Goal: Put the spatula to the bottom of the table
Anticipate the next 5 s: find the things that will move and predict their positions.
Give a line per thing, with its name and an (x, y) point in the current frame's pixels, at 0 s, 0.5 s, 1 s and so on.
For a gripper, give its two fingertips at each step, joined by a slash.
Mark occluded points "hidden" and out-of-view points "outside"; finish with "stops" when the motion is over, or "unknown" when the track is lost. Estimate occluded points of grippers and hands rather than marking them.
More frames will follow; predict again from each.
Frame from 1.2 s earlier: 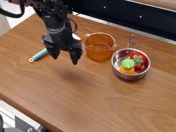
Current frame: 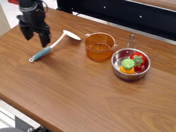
white spatula with teal handle: (56, 45) (56, 45) (56, 45) (57, 47) (55, 45) (53, 52) (60, 70) (68, 90) (77, 96) (87, 98) (93, 100)
black robot gripper: (28, 40)/(44, 47) (30, 48)/(44, 55) (31, 56)/(43, 63) (38, 58)/(45, 63) (40, 58)/(46, 61) (40, 67)/(47, 69) (57, 88)/(65, 87) (79, 111)/(86, 105) (94, 116)/(100, 110) (108, 118)/(113, 111) (114, 117)/(121, 107)

